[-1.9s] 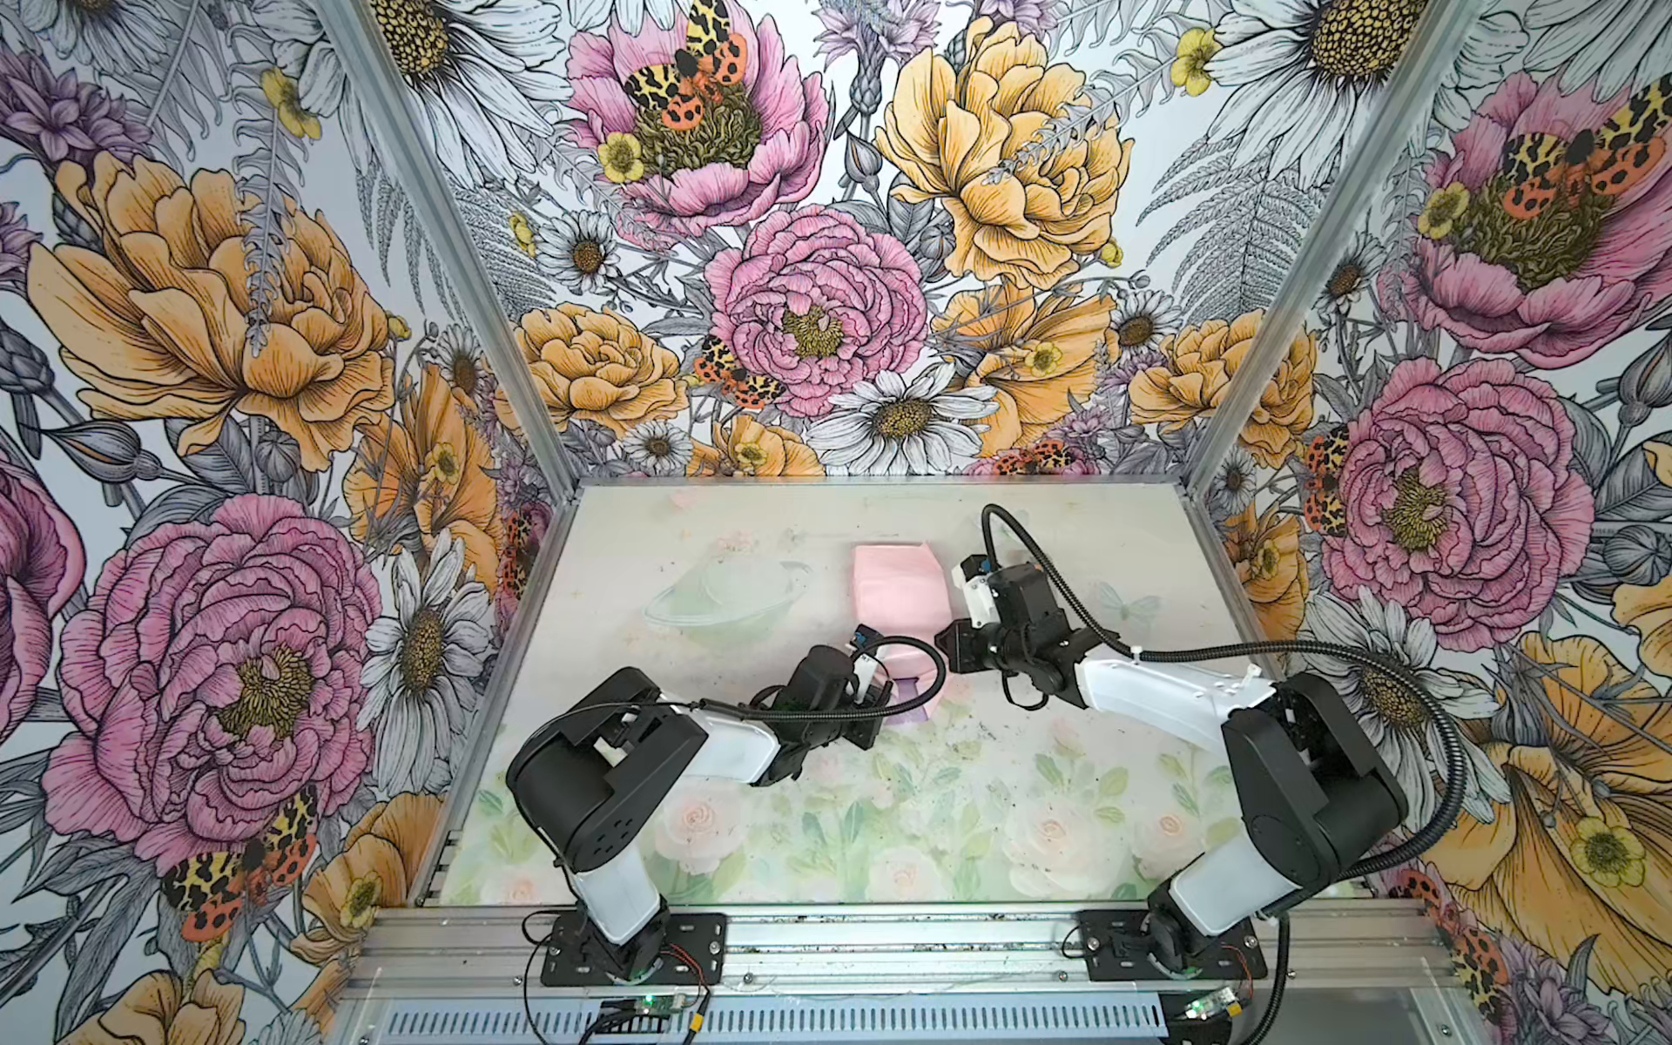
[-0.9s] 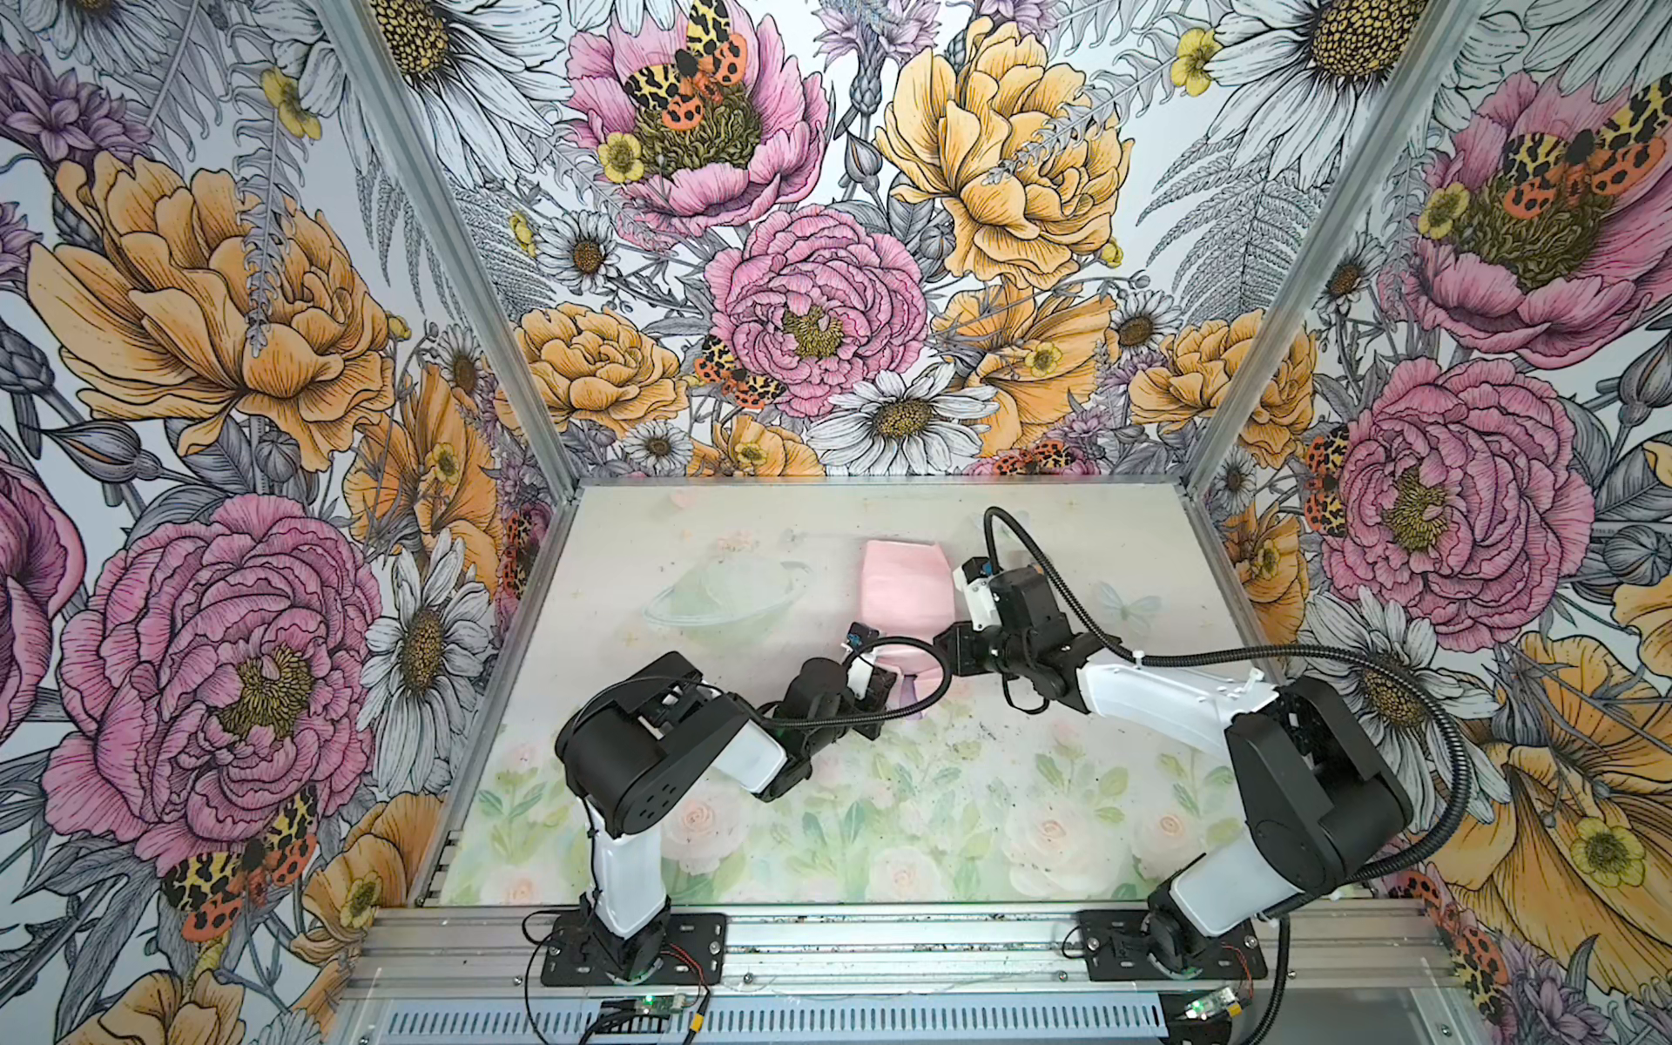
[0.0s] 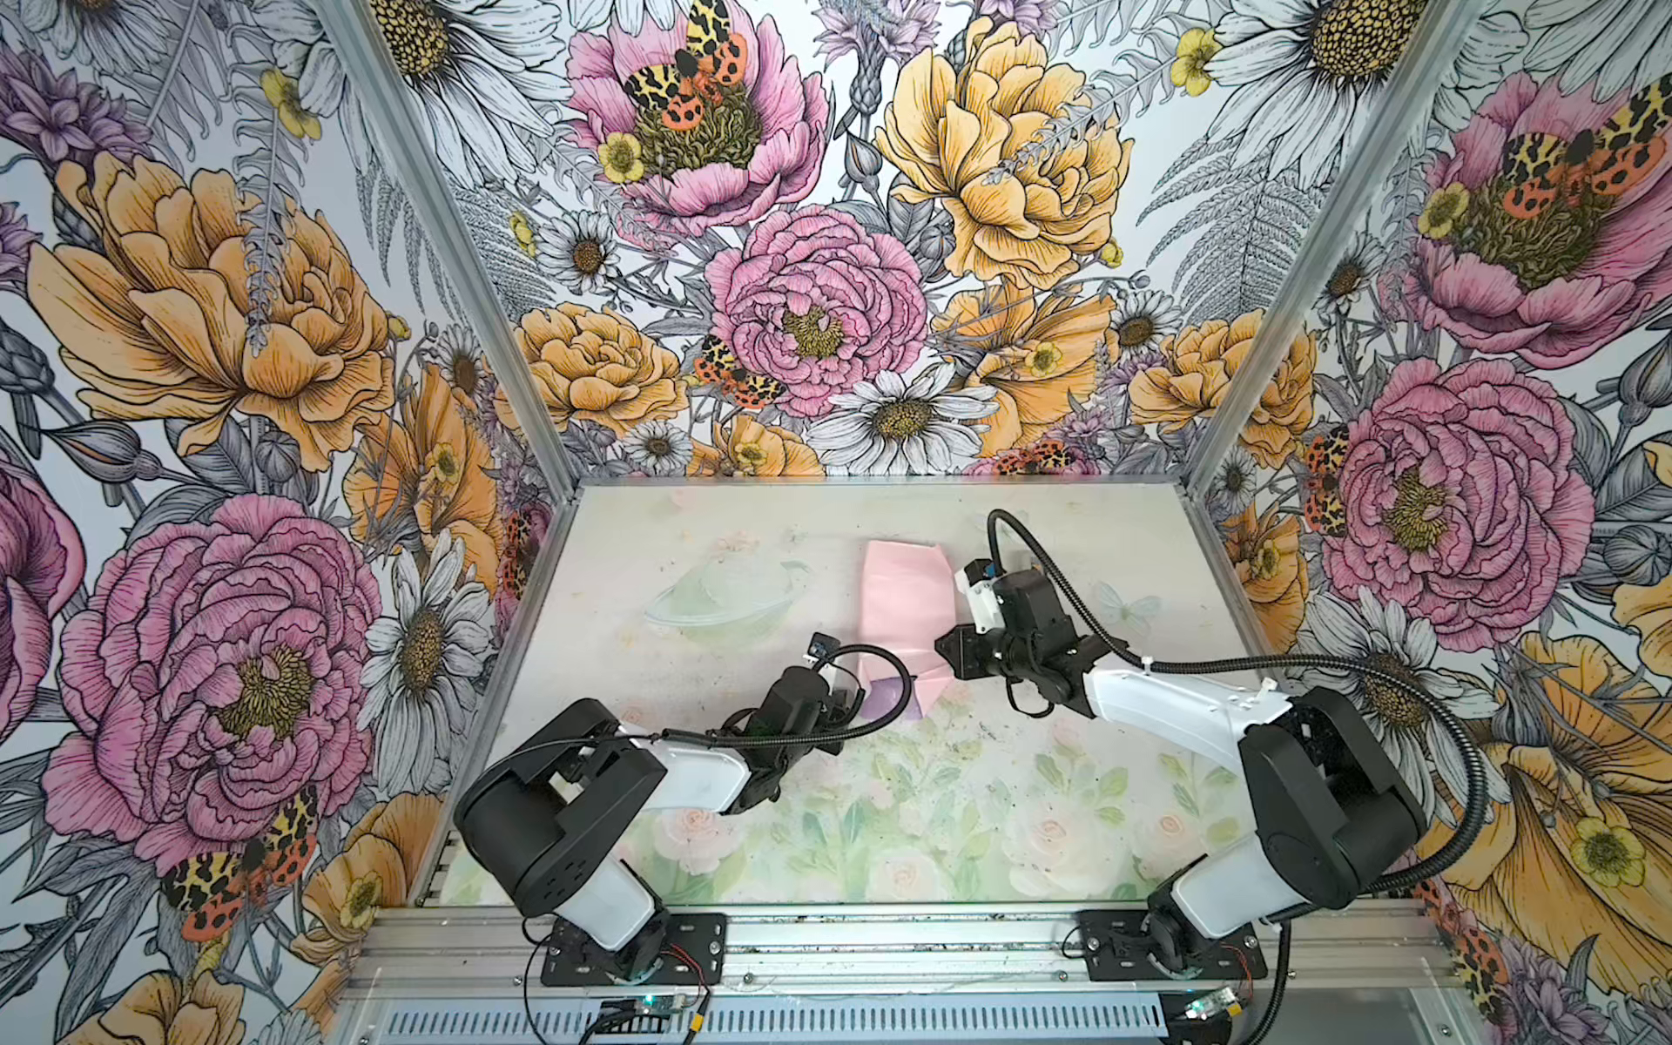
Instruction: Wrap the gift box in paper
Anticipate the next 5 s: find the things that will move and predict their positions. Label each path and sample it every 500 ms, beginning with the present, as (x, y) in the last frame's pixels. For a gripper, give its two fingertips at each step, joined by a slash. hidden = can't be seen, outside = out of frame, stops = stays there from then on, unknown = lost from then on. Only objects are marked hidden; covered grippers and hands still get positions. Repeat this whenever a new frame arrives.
robot's left gripper: (833, 691)/(844, 696) (874, 684)/(883, 688) (892, 671)/(900, 676) (895, 664)/(904, 669) (894, 667)/(903, 672) (883, 670)/(894, 675) (877, 676)/(887, 681) (890, 663)/(900, 667) (872, 660)/(883, 664) (882, 659)/(892, 663) (866, 654)/(876, 657)
robot's right gripper: (936, 645)/(944, 644) (936, 648)/(942, 647) (935, 648)/(943, 647) (961, 670)/(971, 670) (945, 699)/(958, 700) (941, 632)/(958, 631) (943, 634)/(949, 634) stops

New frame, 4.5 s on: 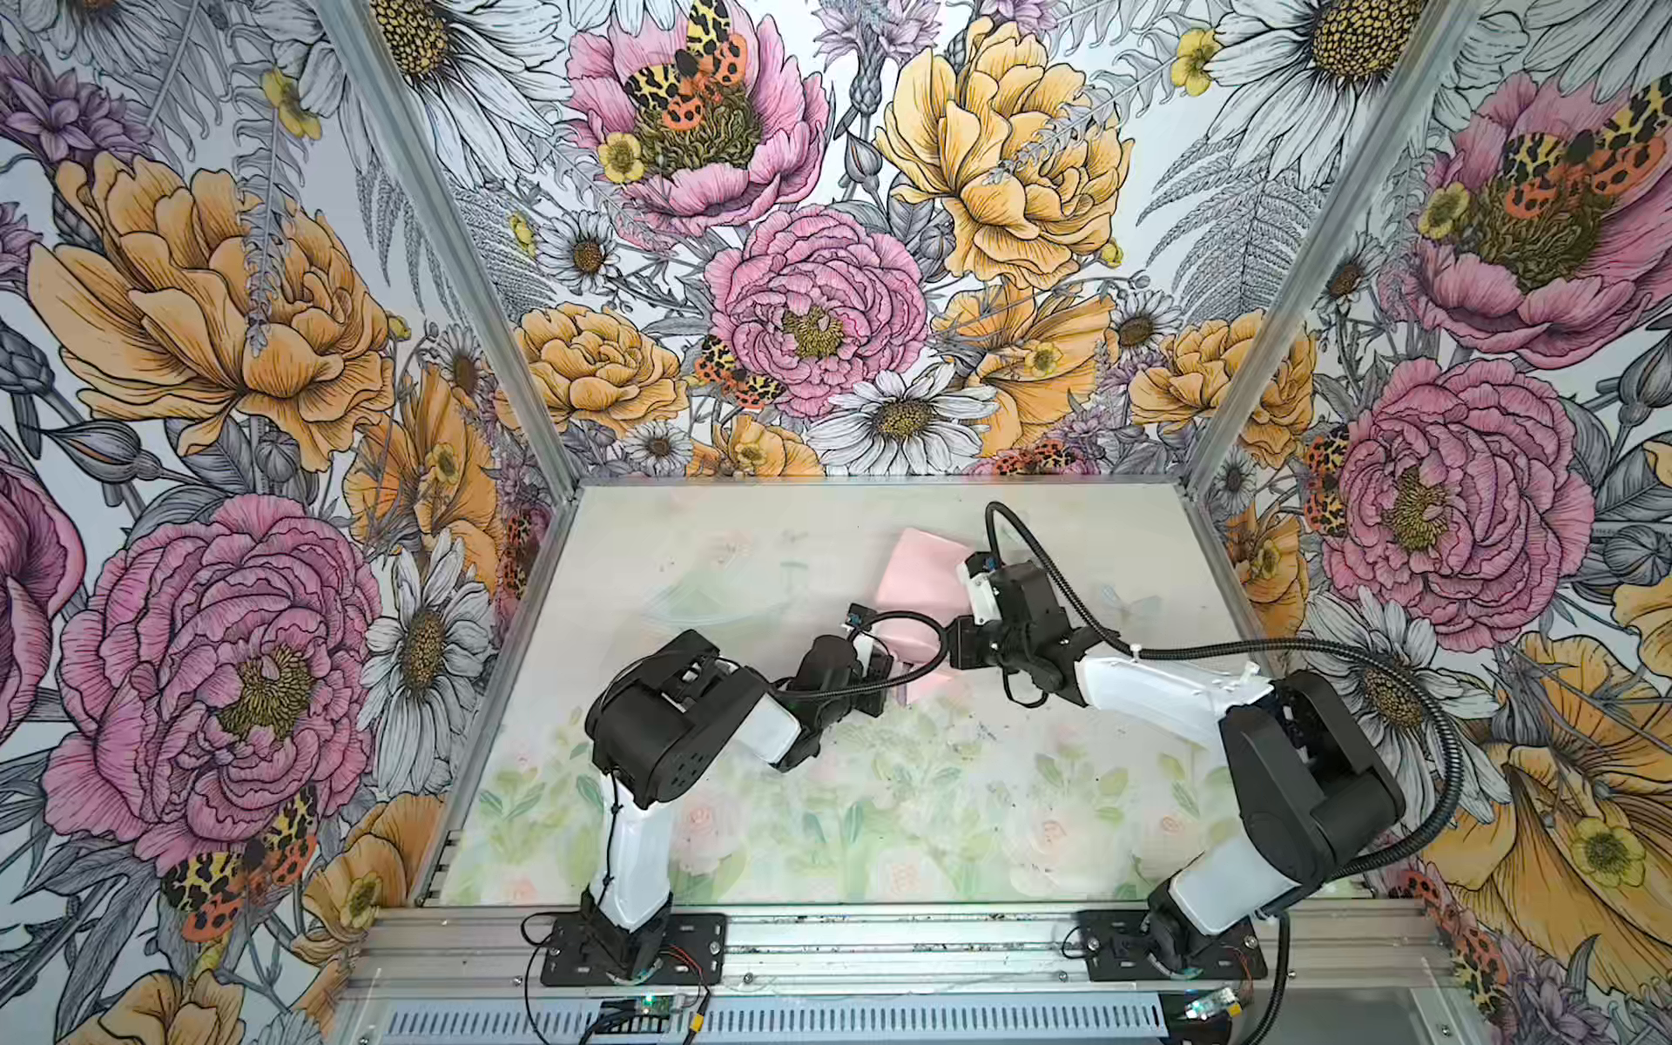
robot's left gripper: (882, 659)/(892, 663) (866, 654)/(876, 657) (862, 653)/(872, 656) (881, 640)/(891, 644) (868, 632)/(892, 640) (844, 574)/(878, 574) (872, 610)/(901, 608) (867, 641)/(897, 641) (810, 661)/(831, 660) (848, 697)/(857, 698) (880, 693)/(889, 694)
robot's right gripper: (940, 637)/(943, 637) (939, 637)/(943, 637) (939, 637)/(942, 637) (938, 638)/(941, 638) (935, 641)/(949, 640) (966, 626)/(992, 631) (948, 627)/(967, 631) (940, 633)/(959, 637) stops

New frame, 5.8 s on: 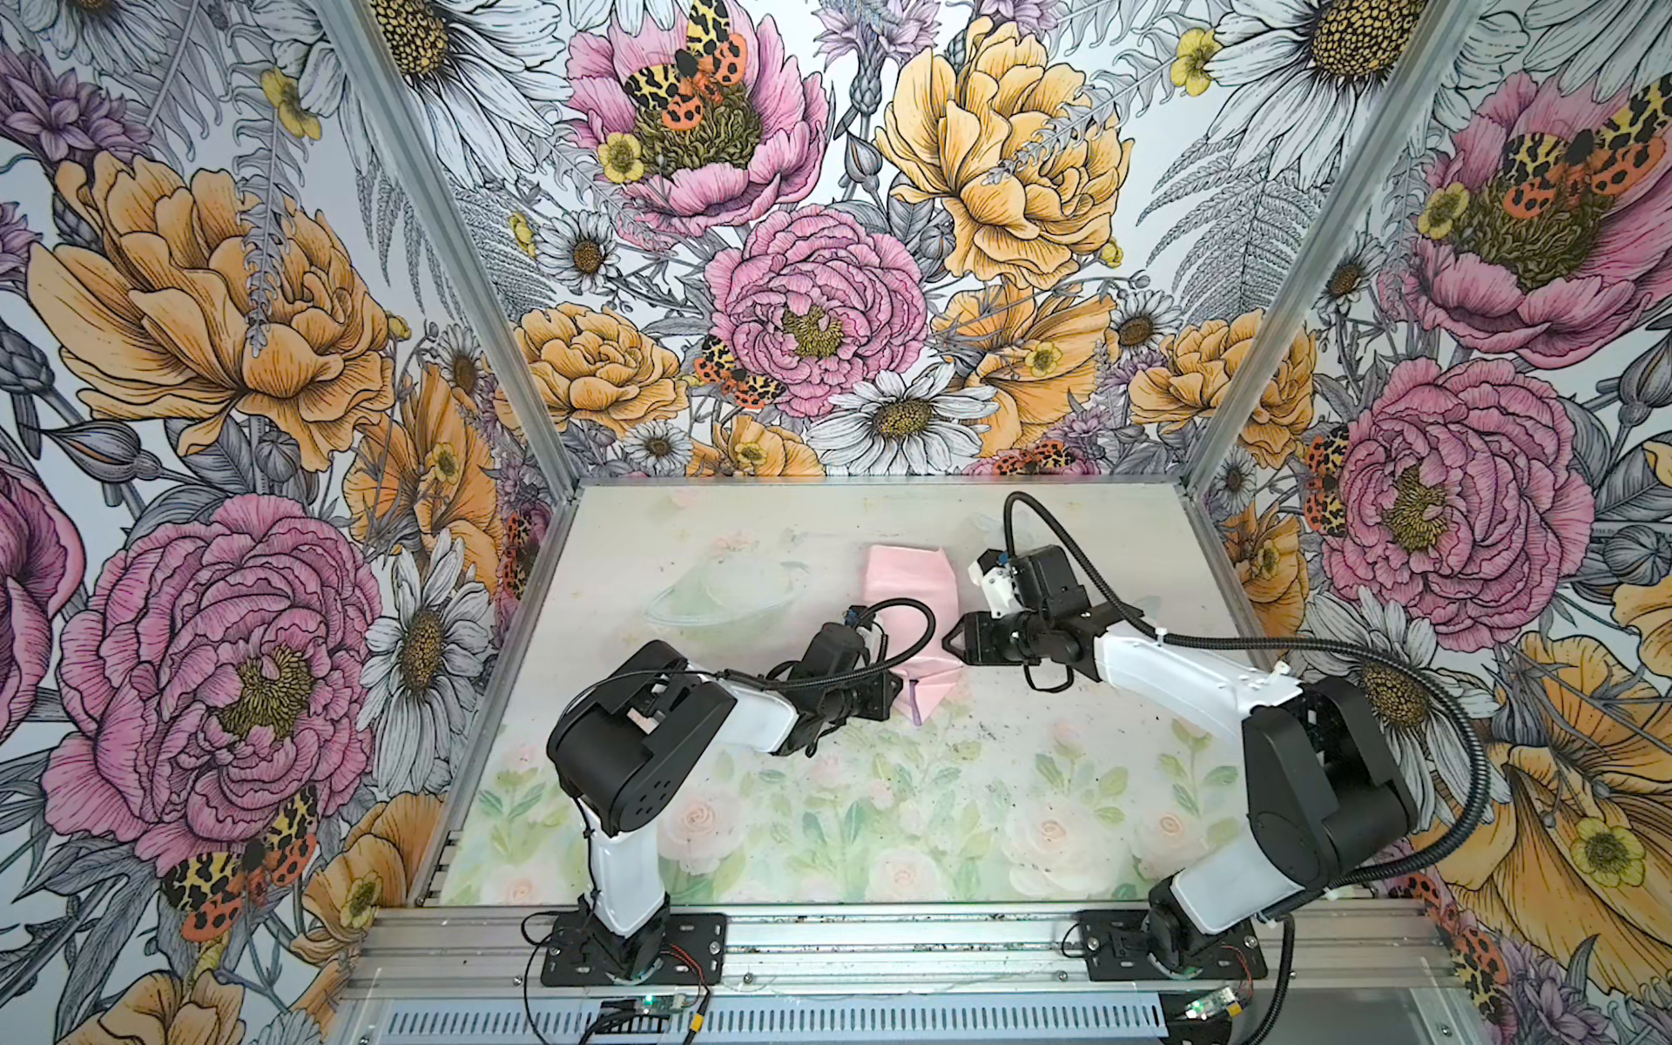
robot's right gripper: (944, 644)/(965, 644) (982, 669)/(1000, 670) (964, 723)/(976, 730) (935, 728)/(947, 740) (927, 716)/(939, 730) (921, 706)/(930, 719) (918, 702)/(926, 714) (912, 700)/(922, 714) (909, 711)/(920, 727) (907, 705)/(918, 720) (923, 705)/(936, 722)

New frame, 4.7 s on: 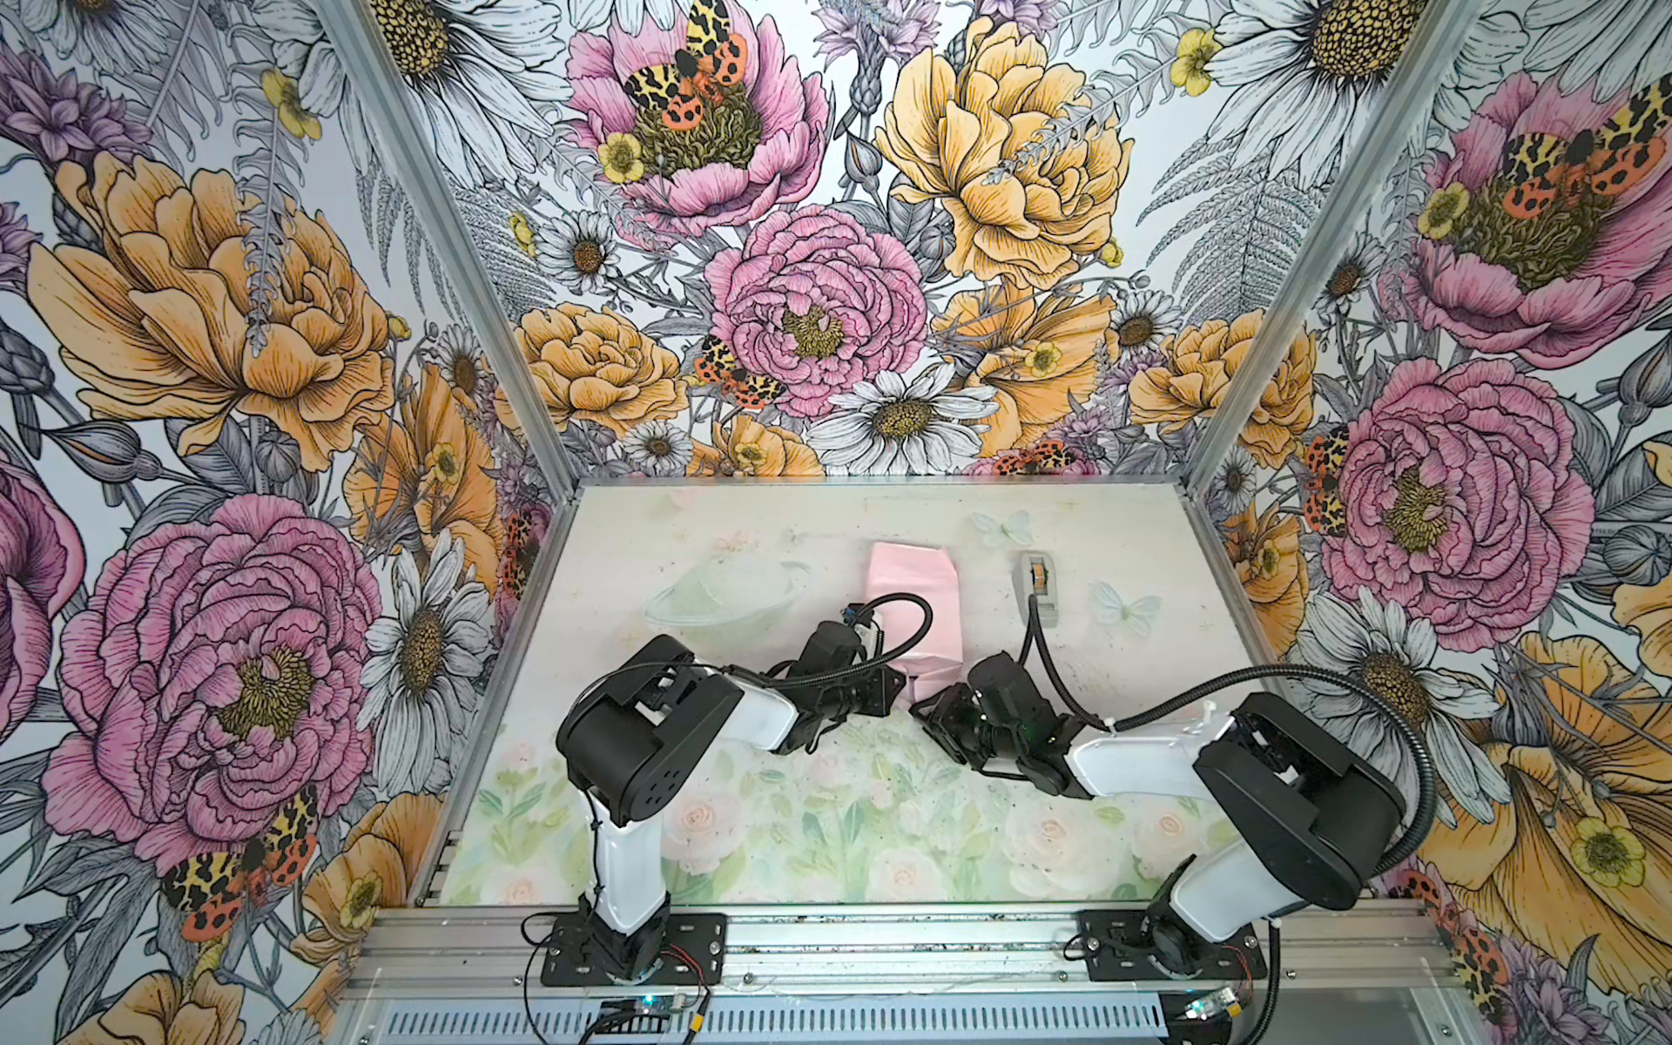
robot's left gripper: (895, 680)/(904, 681) (895, 680)/(904, 681) (895, 680)/(905, 681) (895, 680)/(905, 681) (894, 676)/(905, 677) (889, 655)/(905, 659) (864, 647)/(887, 682) (863, 687)/(863, 721) (877, 683)/(877, 711) (881, 678)/(881, 701) (884, 659)/(889, 692)
robot's right gripper: (914, 708)/(926, 724) (914, 698)/(926, 714) (906, 694)/(916, 708) (903, 694)/(908, 701) (903, 692)/(903, 692) (903, 691)/(903, 691) (905, 690)/(905, 691) (904, 689)/(904, 689) (906, 689)/(906, 689) stops

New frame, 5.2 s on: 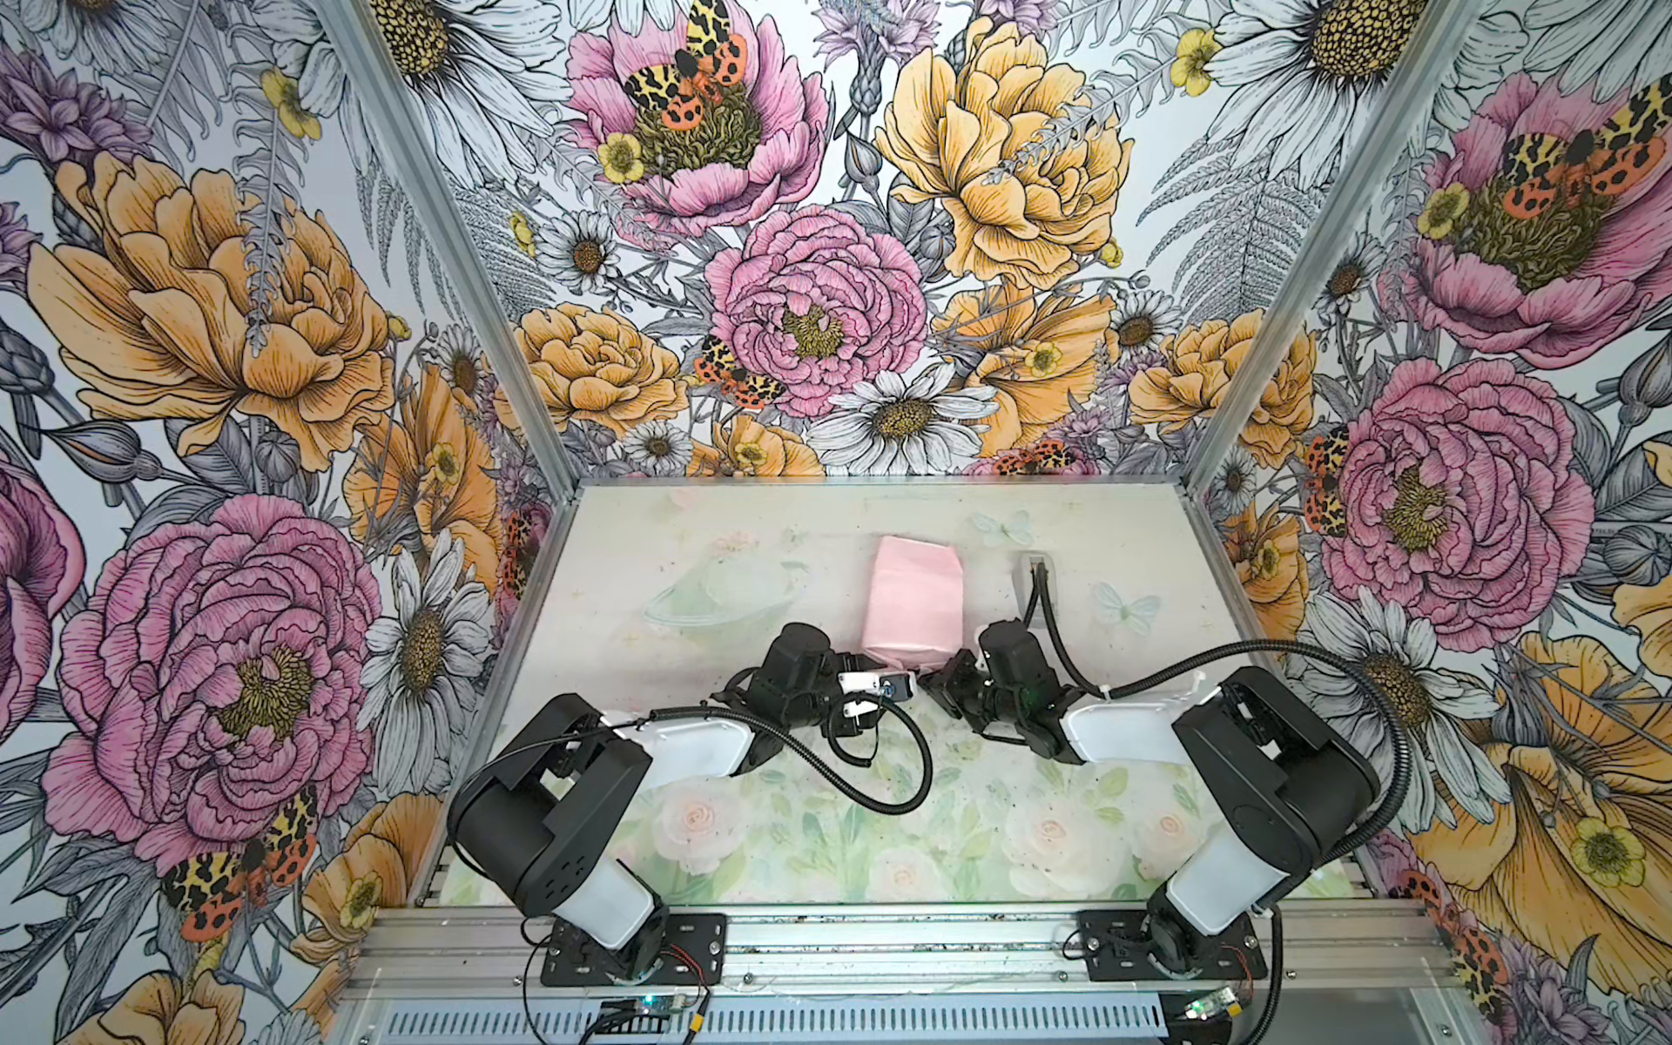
gift box in pink wrapping paper: (912, 606) (921, 617) (930, 626) stops
robot's left gripper: (885, 668)/(890, 702) (901, 713)/(915, 749) (902, 707)/(916, 739) (916, 692)/(928, 721) (921, 699)/(926, 712) (922, 703)/(923, 704) (924, 702)/(925, 703) (924, 702)/(924, 703) (925, 702)/(925, 703) (918, 691)/(928, 710) (909, 666)/(938, 723)
robot's right gripper: (922, 679)/(922, 680) (932, 689)/(933, 689) (942, 700)/(942, 700) (946, 706)/(947, 706) (949, 705)/(949, 705) (965, 695)/(974, 705) (963, 718)/(976, 728) (953, 718)/(960, 723) (947, 705)/(952, 710) (949, 698)/(951, 700) (948, 692)/(950, 694)

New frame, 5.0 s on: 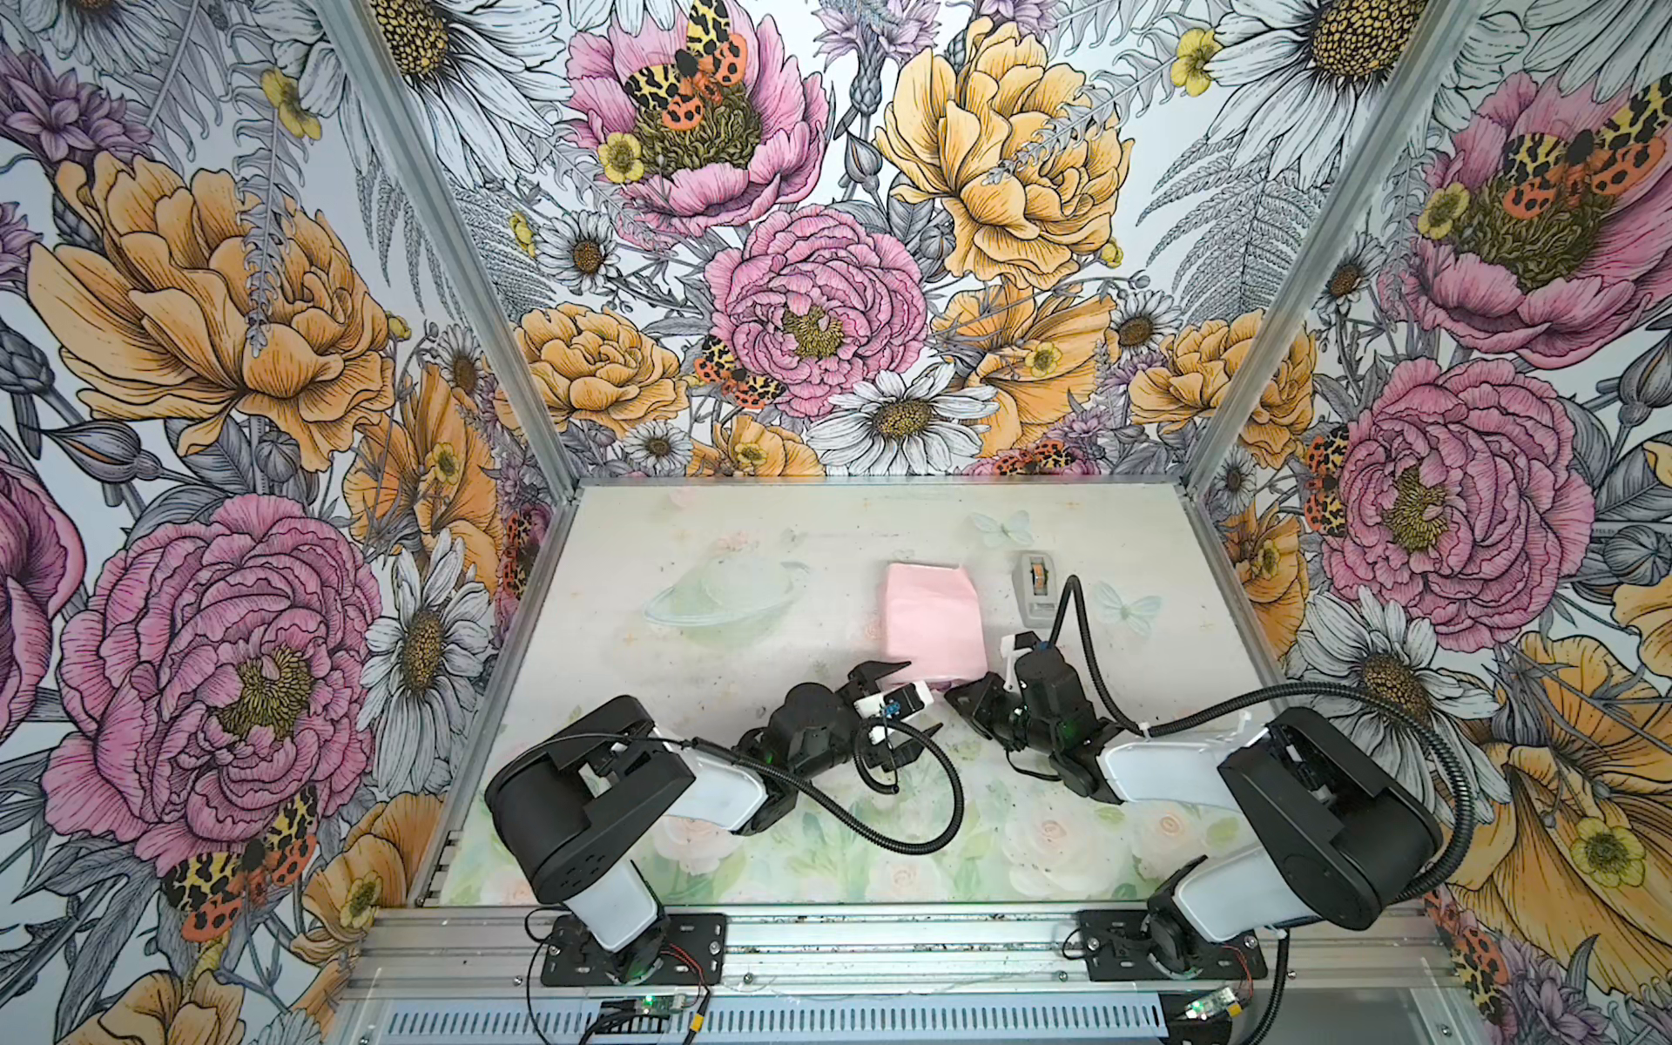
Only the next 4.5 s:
robot's left gripper: (910, 666)/(938, 723) (899, 641)/(929, 702) (902, 637)/(932, 693) (900, 634)/(928, 679) (899, 632)/(928, 673) (897, 630)/(931, 679) (889, 617)/(918, 677) (895, 625)/(918, 686) (897, 623)/(920, 674) (893, 649)/(923, 693)

